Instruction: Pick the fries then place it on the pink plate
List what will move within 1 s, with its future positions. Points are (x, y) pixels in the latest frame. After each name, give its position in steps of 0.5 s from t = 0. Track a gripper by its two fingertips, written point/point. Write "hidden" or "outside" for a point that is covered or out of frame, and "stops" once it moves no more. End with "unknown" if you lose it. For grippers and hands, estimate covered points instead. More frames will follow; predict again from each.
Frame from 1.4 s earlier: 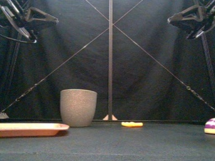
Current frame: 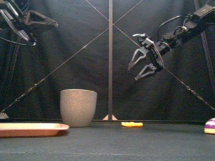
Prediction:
robot's left gripper: (59, 23)/(59, 23) (58, 26)/(58, 26) (57, 30)/(57, 29)
robot's right gripper: (129, 65)/(136, 76) (131, 96)/(139, 103) (125, 115)/(137, 117)

